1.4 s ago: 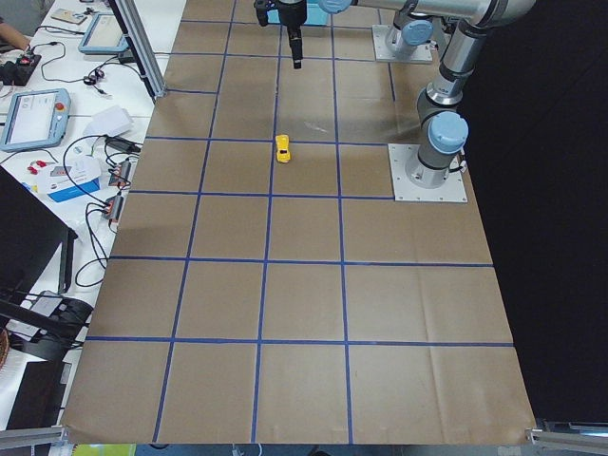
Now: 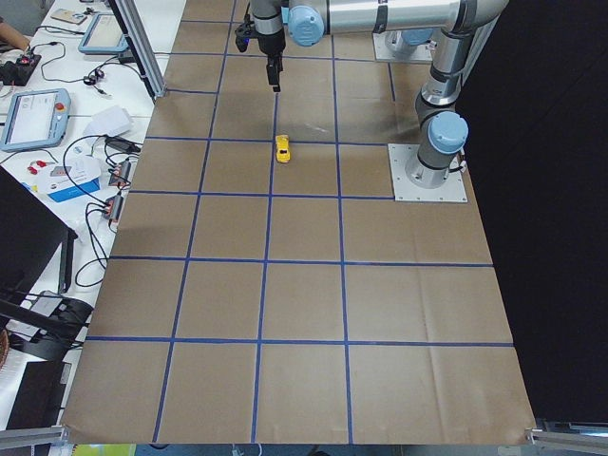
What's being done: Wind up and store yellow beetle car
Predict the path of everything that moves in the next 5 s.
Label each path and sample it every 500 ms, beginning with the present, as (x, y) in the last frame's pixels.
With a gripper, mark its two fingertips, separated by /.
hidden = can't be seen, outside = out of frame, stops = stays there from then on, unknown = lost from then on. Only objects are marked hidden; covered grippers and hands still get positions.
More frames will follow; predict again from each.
yellow beetle toy car: (282, 148) (282, 148) (282, 148) (282, 148) (282, 148) (282, 146) (283, 141) stops
robot's left gripper: (278, 91)/(281, 72) (266, 114)/(277, 97) (268, 131)/(286, 118) (269, 140)/(291, 134) (271, 144)/(294, 141) (274, 147)/(292, 146) (276, 146)/(288, 145) (279, 134)/(291, 134) (279, 133)/(291, 133) (279, 135)/(290, 136) (278, 138)/(290, 138)

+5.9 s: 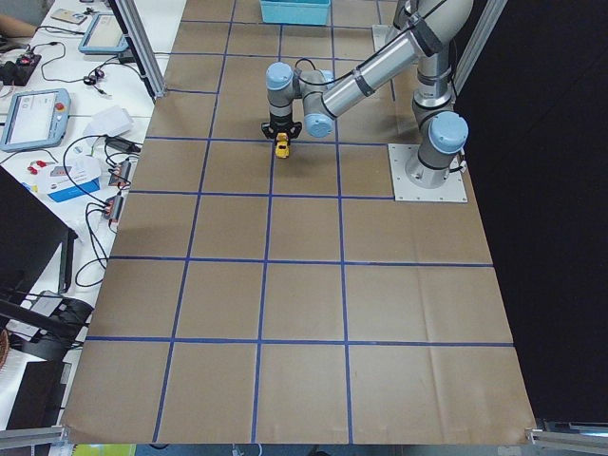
yellow beetle toy car: (282, 144) (282, 149) (281, 154) (281, 158) (281, 163) (280, 167) (280, 163) (280, 157) hidden hidden hidden
robot's left gripper: (278, 145)/(290, 144) (277, 148)/(289, 148) (276, 152)/(288, 151) (276, 157)/(288, 156) (275, 162)/(287, 161) (275, 166)/(287, 165) (275, 170)/(287, 169) (270, 170)/(292, 168) (268, 169)/(292, 167) (256, 161)/(280, 156) (247, 131)/(270, 123)

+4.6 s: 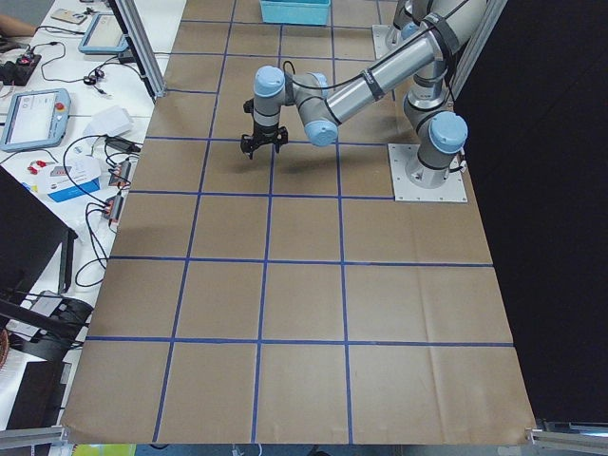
robot's left gripper: (253, 157)/(277, 151) (246, 123)/(268, 113) (255, 93)/(271, 76) (291, 69)/(294, 51) (297, 63)/(296, 45) (294, 59)/(293, 40) (297, 57)/(297, 38) stops
robot's right gripper: outside outside outside outside outside outside (294, 6)/outside (297, 12)/(284, 5) (291, 19)/(274, 13) (285, 23)/(267, 18) (284, 31)/(268, 28)

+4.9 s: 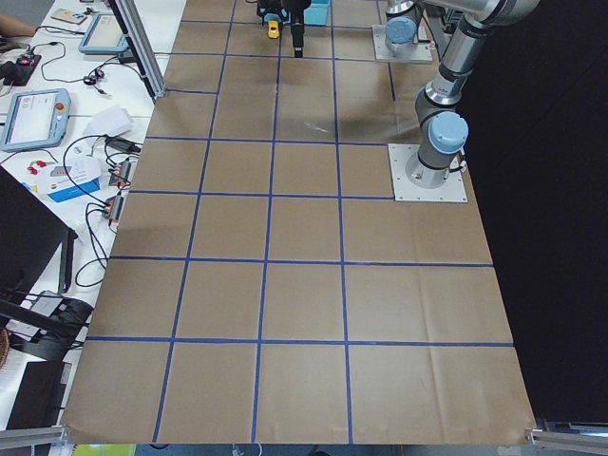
robot's right gripper: (284, 30)/(267, 27) (281, 32)/(271, 30) (277, 20)/(267, 18) outside outside outside outside (300, 3)/outside (300, 6)/outside outside outside

